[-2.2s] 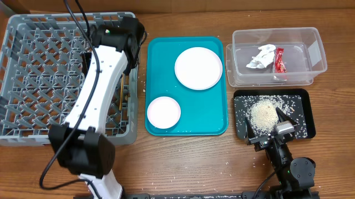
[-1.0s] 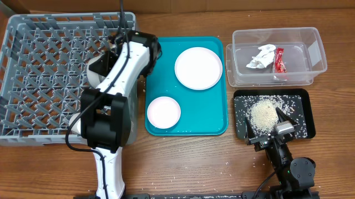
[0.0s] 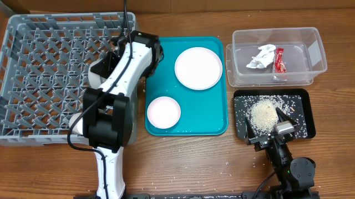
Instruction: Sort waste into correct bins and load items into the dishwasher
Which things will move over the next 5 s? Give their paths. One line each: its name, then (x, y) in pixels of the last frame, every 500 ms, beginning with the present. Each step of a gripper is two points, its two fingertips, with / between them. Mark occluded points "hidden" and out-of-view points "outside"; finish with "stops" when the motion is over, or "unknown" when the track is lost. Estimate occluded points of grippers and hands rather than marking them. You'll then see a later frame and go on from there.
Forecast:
grey bowl: (101, 74) (107, 78) (113, 81) (119, 86) stops
pink bowl: (164, 112) (164, 112) (164, 112) (164, 112) (164, 112) (164, 112) (164, 112) (153, 107) (125, 95) (98, 83) (78, 77)
robot's left gripper: (91, 70)/(91, 70) (85, 70)/(85, 70) (99, 72)/(110, 78) (135, 59)/(164, 56) (163, 81)/(182, 77) (156, 108)/(181, 109) (140, 113)/(164, 112) (140, 116)/(154, 114) (149, 116)/(150, 116) (93, 97)/(93, 97) (69, 81)/(69, 81)

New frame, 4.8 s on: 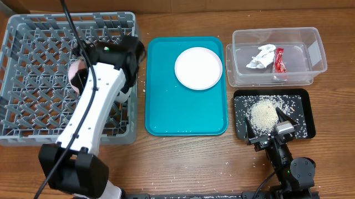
pink bowl: (81, 76) (78, 78) (80, 81) (82, 81) (90, 86) (102, 101) (103, 102) (103, 102) hidden (103, 102) (103, 102)
pale pink plate: (199, 69) (199, 69) (199, 69) (199, 69) (199, 69) (199, 69) (199, 71) (189, 79) (119, 69) (44, 54) (53, 69)
robot's left gripper: (73, 83)/(73, 83) (69, 86)/(69, 86) (71, 85)/(71, 85) (72, 81)/(72, 81) (86, 80)/(92, 82) (129, 69)/(151, 64) (169, 74)/(185, 68) (174, 88)/(175, 88) (86, 63)/(86, 63) (25, 63)/(25, 63) (39, 71)/(40, 71)

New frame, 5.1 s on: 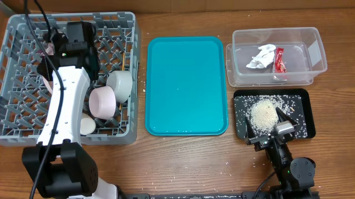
pale pink plate: (57, 72) (63, 82) (67, 87) stops
robot's left gripper: (38, 72)/(46, 72) (44, 65)/(65, 65) (67, 91)/(112, 93) (67, 97)/(112, 100) (68, 117)/(108, 114) (89, 116)/(121, 114) (99, 118)/(128, 115) stops

